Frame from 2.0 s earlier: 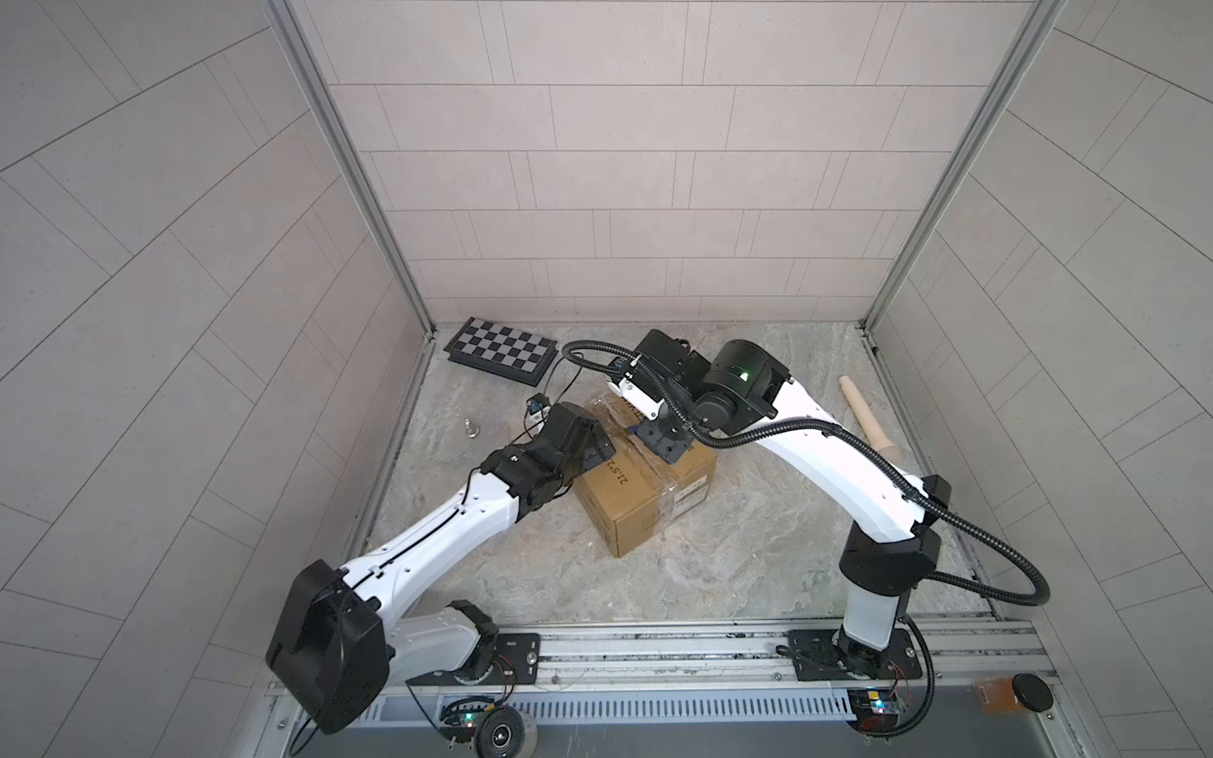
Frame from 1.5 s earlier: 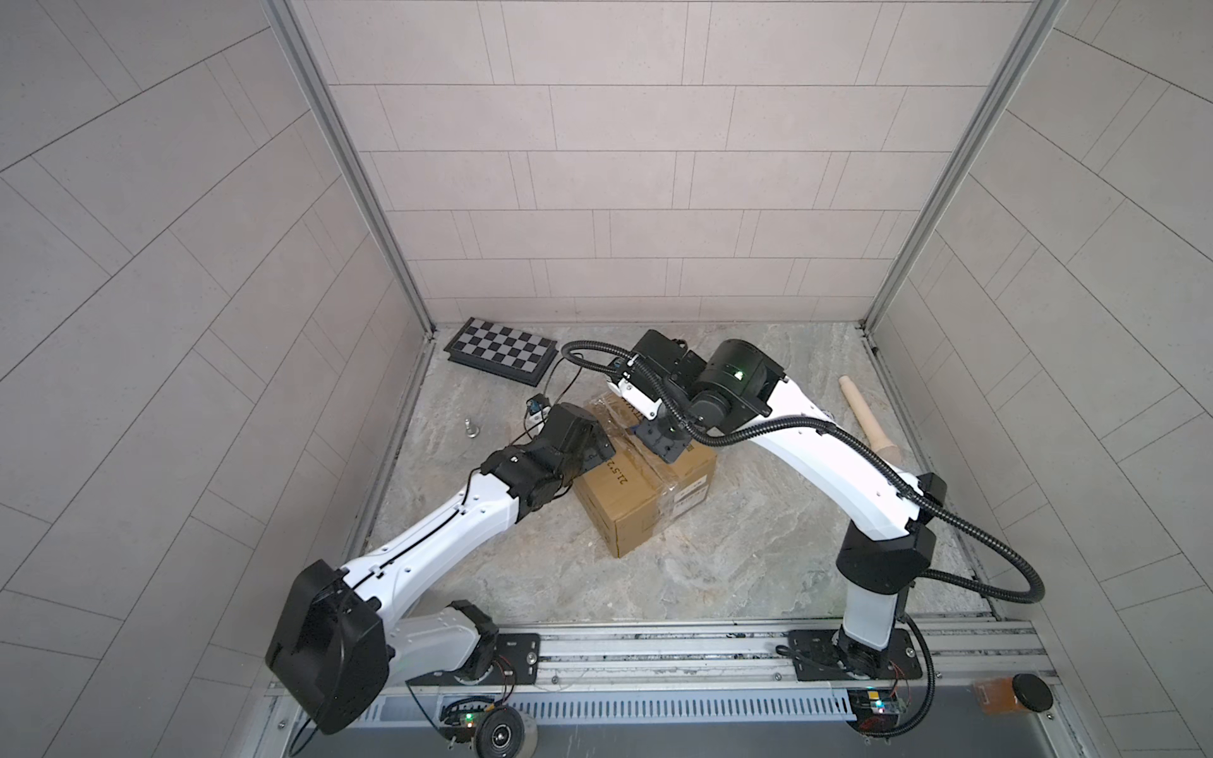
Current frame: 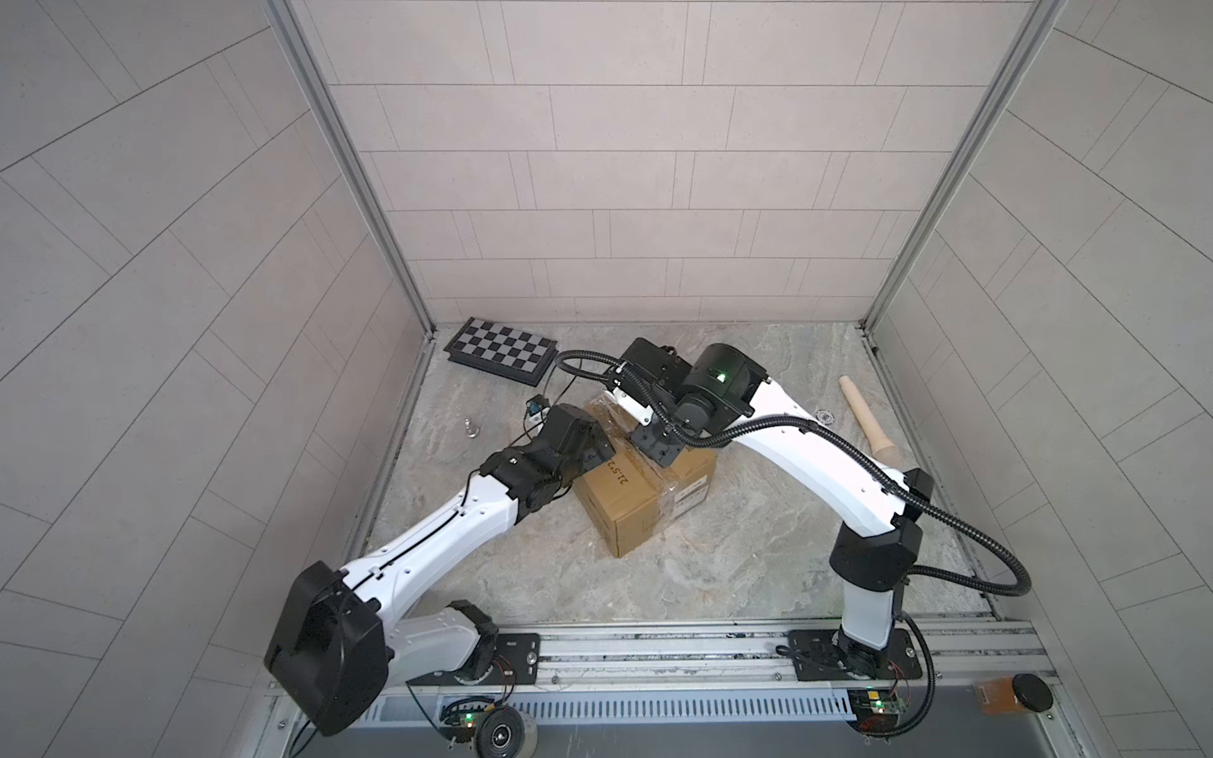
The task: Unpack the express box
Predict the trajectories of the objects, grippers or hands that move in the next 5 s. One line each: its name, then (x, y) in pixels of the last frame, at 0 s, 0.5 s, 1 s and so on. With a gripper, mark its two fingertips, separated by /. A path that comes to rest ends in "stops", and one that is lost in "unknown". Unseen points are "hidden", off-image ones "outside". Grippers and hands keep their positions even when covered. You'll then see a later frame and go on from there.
brown cardboard box: (643, 468) (643, 468) (643, 468) (643, 468) (641, 468) (641, 468) (639, 466) (633, 471) (623, 476) (613, 478) (612, 472)
blue utility knife: (629, 434) (631, 439) (631, 443) (631, 447) (641, 455) (637, 453) (649, 460) (644, 464) (641, 468) (637, 468) (635, 459)
left gripper: (605, 447)/(610, 455) (605, 447)/(610, 455) (605, 447)/(610, 455) (605, 447)/(610, 455) (606, 445)/(612, 453) (606, 445)/(612, 453) (608, 445)/(614, 453) (597, 449)/(603, 456) (585, 450)/(591, 458) (578, 447)/(583, 454) (578, 444)/(583, 452)
right gripper: (637, 440)/(643, 434) (638, 444)/(644, 439) (638, 448)/(643, 443) (637, 453)/(643, 447) (646, 460)/(652, 455) (643, 459)/(648, 453) (657, 466)/(662, 460) (653, 471)/(659, 465) stops

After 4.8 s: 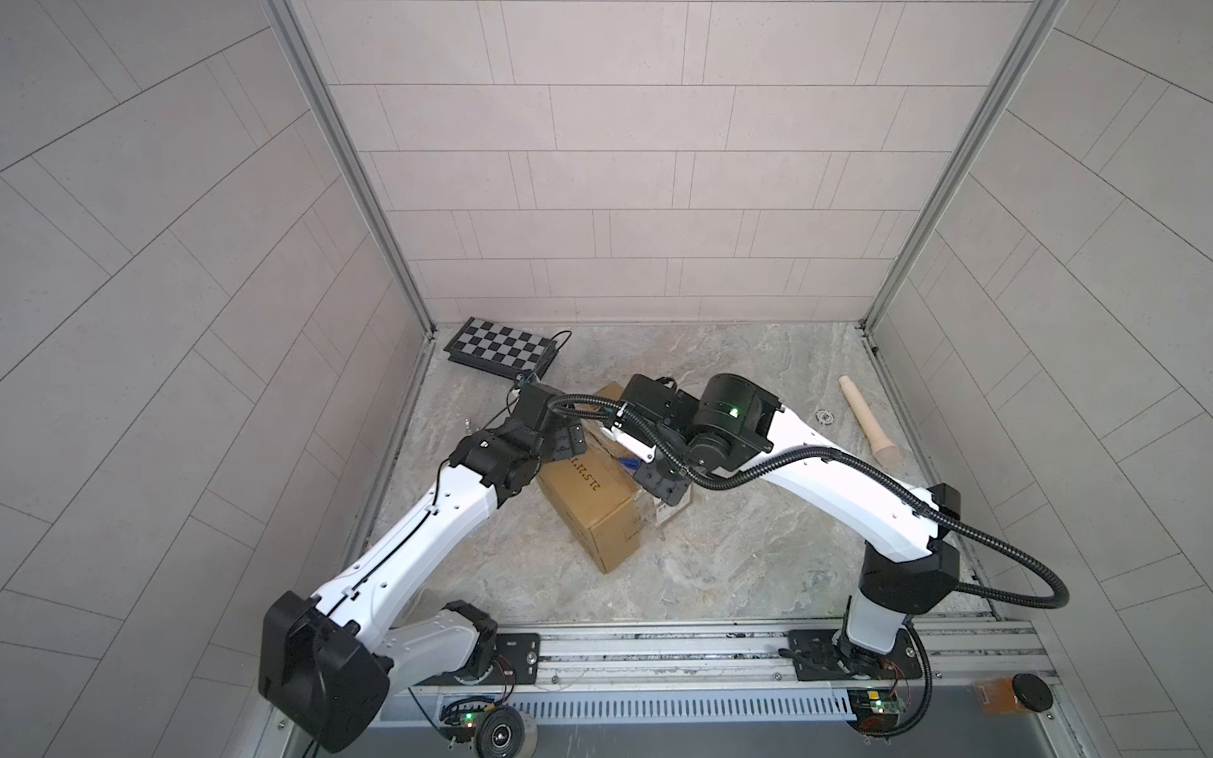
blue utility knife: (631, 464) (641, 451) (644, 451) (643, 453) (646, 453) (643, 449) (658, 453) stops
left gripper: (578, 443)/(582, 451) (578, 445)/(584, 453) (574, 447)/(578, 457) (593, 464)/(597, 472) stops
right gripper: (643, 472)/(648, 466) (650, 460)/(656, 455) (652, 459)/(658, 453) (650, 460)/(656, 455) (654, 460)/(659, 455) (650, 457)/(656, 451) (665, 461)/(671, 455) stops

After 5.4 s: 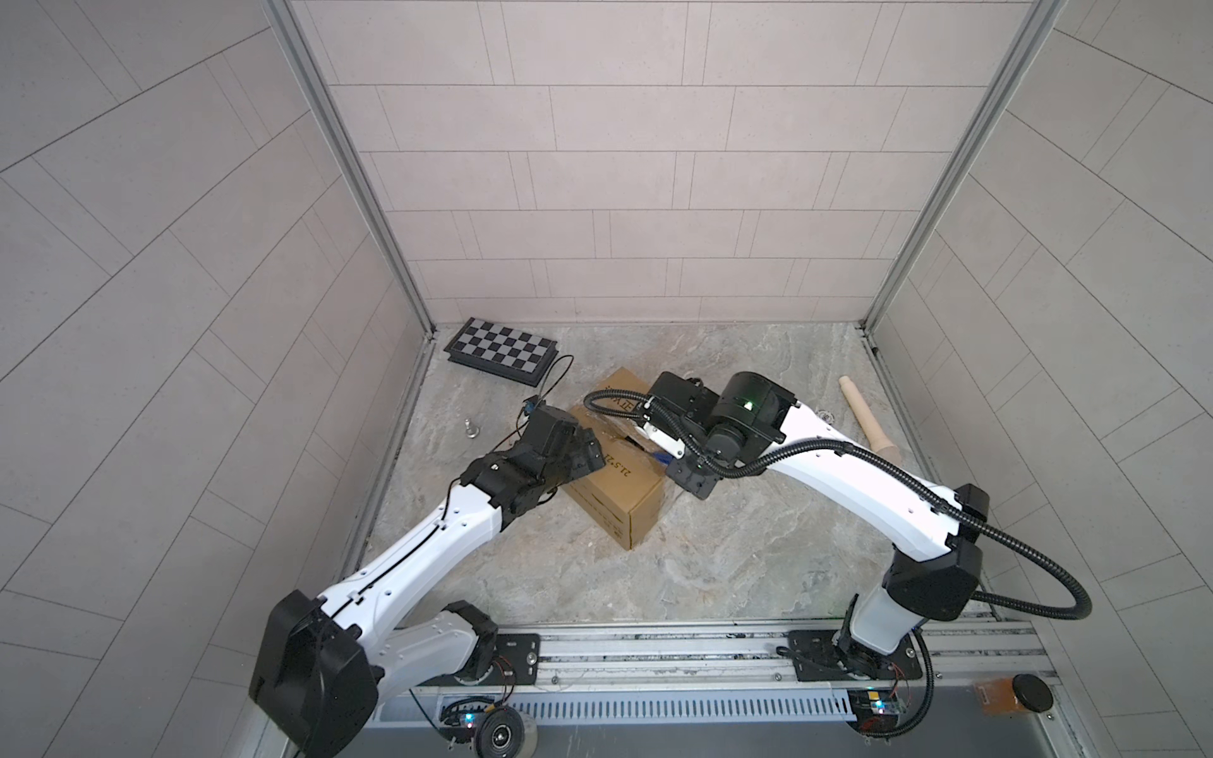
brown cardboard box: (622, 457) (622, 457) (618, 453) (618, 453) (612, 447) (612, 447) (612, 447) (606, 442) (601, 435) stops
blue utility knife: (663, 457) (658, 453) (656, 453) (673, 457) (650, 445) (661, 451) (665, 451) (646, 443) (632, 437) stops
right gripper: (673, 464)/(679, 459) (665, 460)/(671, 455) (663, 460)/(669, 455) (684, 464)/(690, 459) (658, 451)/(663, 445) (670, 457)/(676, 451) (675, 458)/(681, 453) (655, 450)/(661, 444) (639, 444)/(645, 439) stops

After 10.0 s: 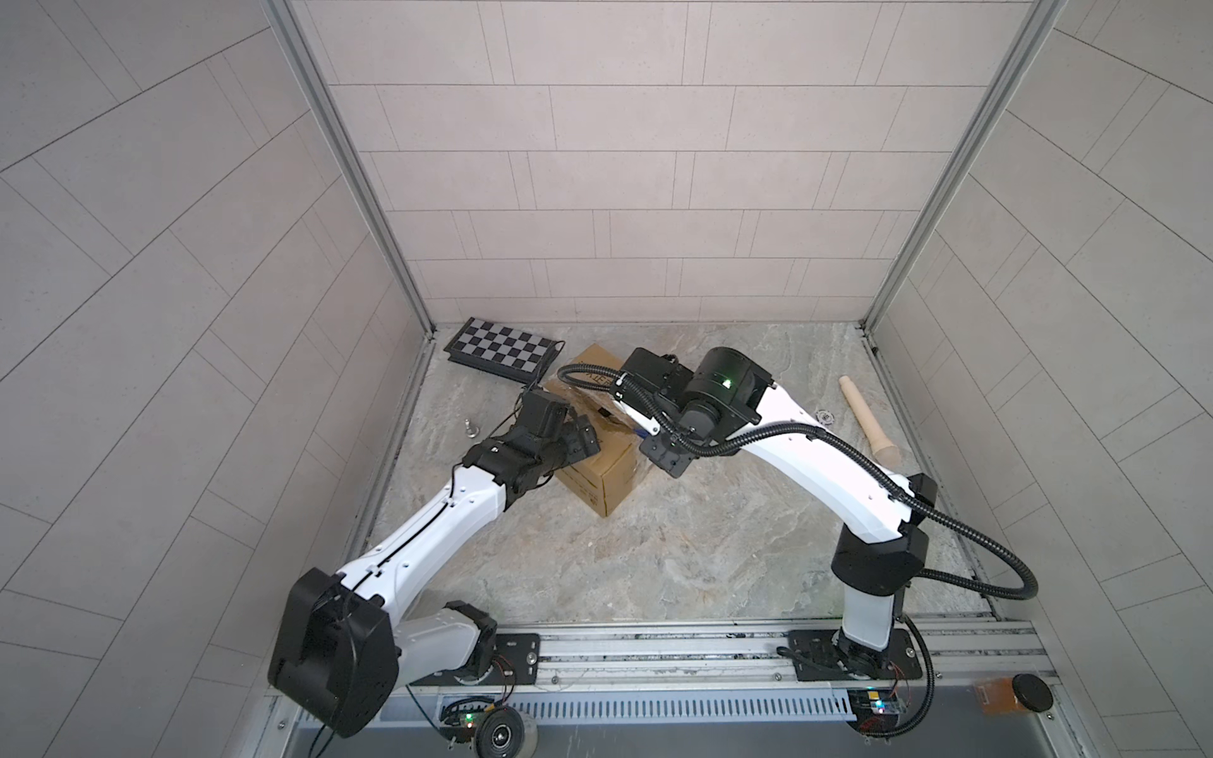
blue utility knife: (639, 434) (630, 433) (629, 433) (632, 435) (638, 436) (640, 436) (655, 429) (674, 413) (675, 390) (663, 378) (661, 375)
left gripper: (593, 442)/(597, 449) (593, 442)/(597, 449) (593, 442)/(597, 449) (595, 442)/(599, 449) (597, 441)/(601, 449) (597, 440)/(601, 448) (592, 424)/(595, 439) (609, 399)/(610, 414) (647, 380)/(648, 386) (658, 366)/(660, 372) (655, 352)/(657, 358)
right gripper: (646, 443)/(652, 438) (638, 443)/(644, 437) (637, 442)/(643, 437) (640, 444)/(646, 439) (645, 445)/(651, 439) (647, 444)/(653, 438) (666, 438)/(672, 432) (686, 427)/(692, 421) (682, 411)/(688, 406) (668, 399)/(675, 393) (665, 397)/(673, 391)

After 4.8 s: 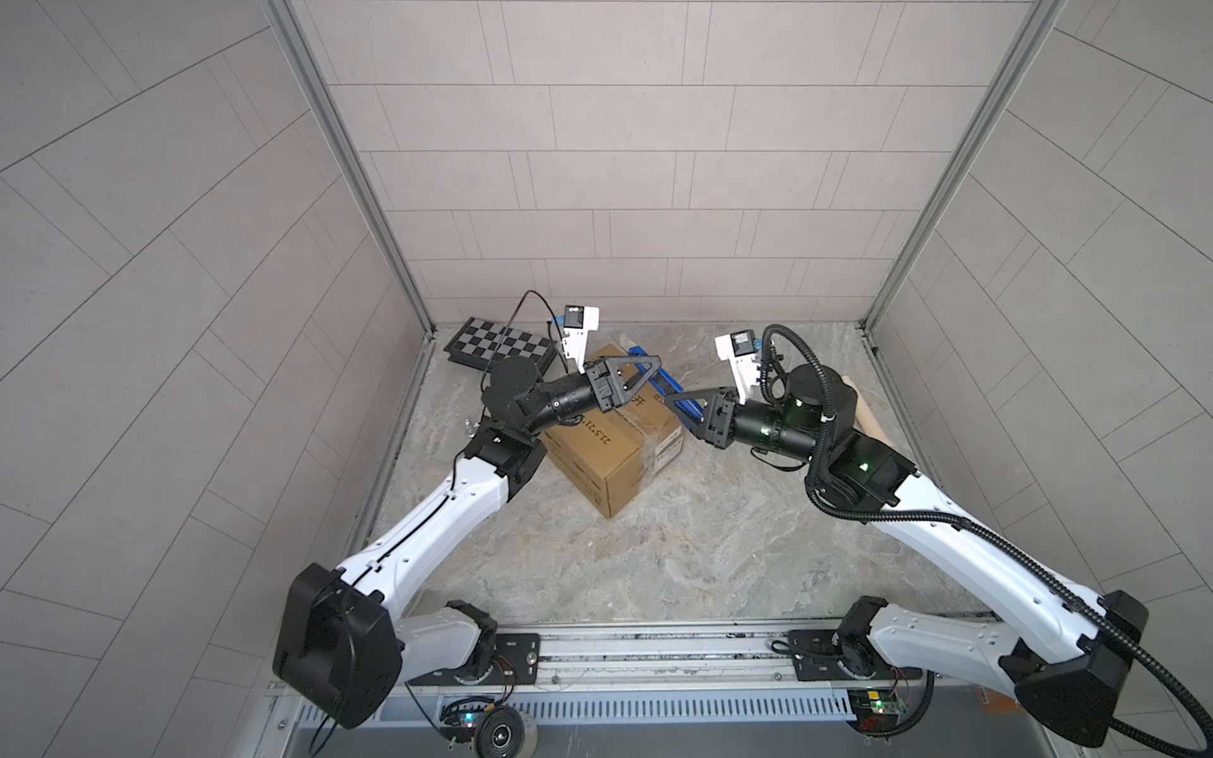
blue utility knife: (661, 377) (659, 373) (657, 369) (656, 368) (654, 366) (655, 367) (674, 378) (741, 431) (727, 471) (723, 468) (718, 465)
left gripper: (658, 356)/(660, 362) (651, 347)/(654, 352) (645, 338)/(649, 344) (639, 332)/(643, 339) (639, 332)/(643, 337) (639, 332)/(643, 337) (635, 339)/(638, 345) (614, 381)/(615, 391) (590, 424)/(590, 445) stops
right gripper: (665, 398)/(673, 392) (665, 396)/(673, 390) (667, 392)/(674, 386) (675, 381)/(682, 373) (669, 375)/(677, 370) (671, 378)/(679, 372) (688, 391)/(696, 384) (747, 442)/(755, 434) (733, 481)/(740, 473) stops

